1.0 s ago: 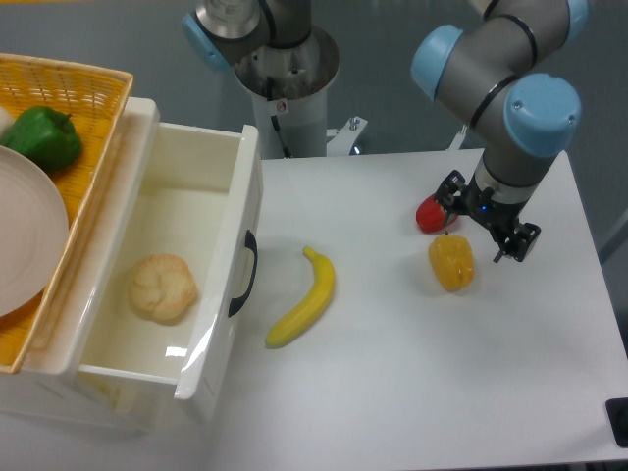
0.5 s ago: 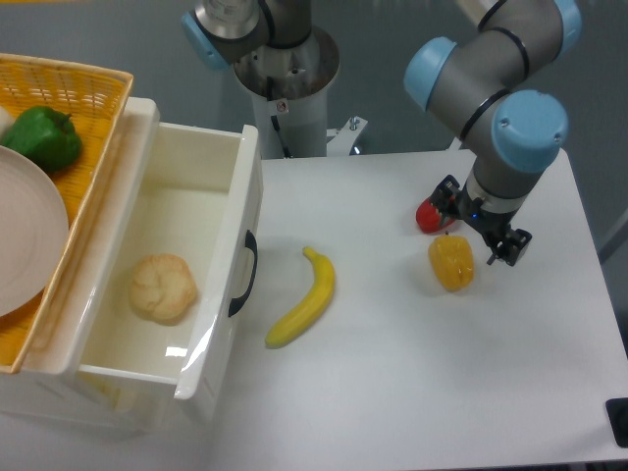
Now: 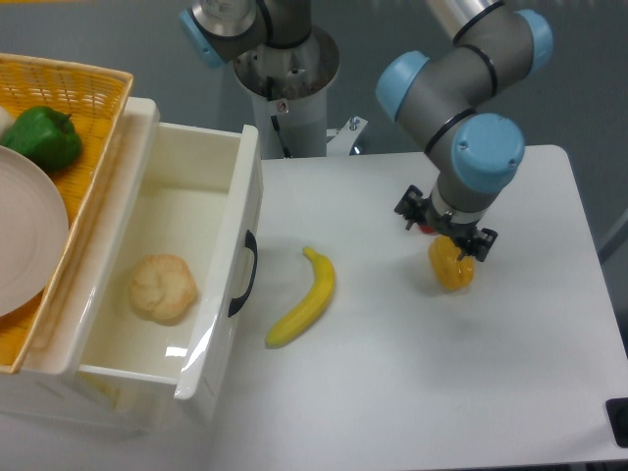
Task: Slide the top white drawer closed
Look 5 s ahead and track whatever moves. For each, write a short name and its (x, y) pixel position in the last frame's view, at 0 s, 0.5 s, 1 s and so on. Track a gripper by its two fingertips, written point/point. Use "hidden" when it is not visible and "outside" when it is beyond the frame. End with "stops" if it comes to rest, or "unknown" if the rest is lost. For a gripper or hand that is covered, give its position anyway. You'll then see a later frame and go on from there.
top white drawer with black handle: (177, 260) (177, 260) (177, 260) (177, 260) (177, 260) (160, 257) (143, 255) (132, 253) (112, 252) (100, 250) (99, 249)
round bread roll: (163, 288) (163, 288) (163, 288) (163, 288) (163, 288) (148, 286) (132, 285) (120, 283) hidden hidden hidden
gripper: (450, 254)/(402, 227) (385, 266)/(364, 255) (325, 274)/(325, 274) (274, 279)/(274, 279) (247, 278)/(247, 278) (231, 273)/(231, 273) (213, 273)/(213, 273) (203, 273)/(203, 273) (183, 271)/(183, 271) (168, 270)/(168, 270) (168, 268)/(168, 268)

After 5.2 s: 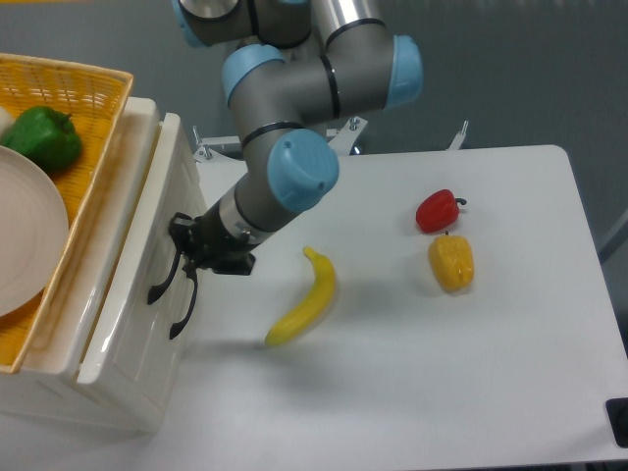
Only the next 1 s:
gripper: (171, 269)/(168, 268) (309, 282)/(252, 262) (441, 268)/(381, 256)

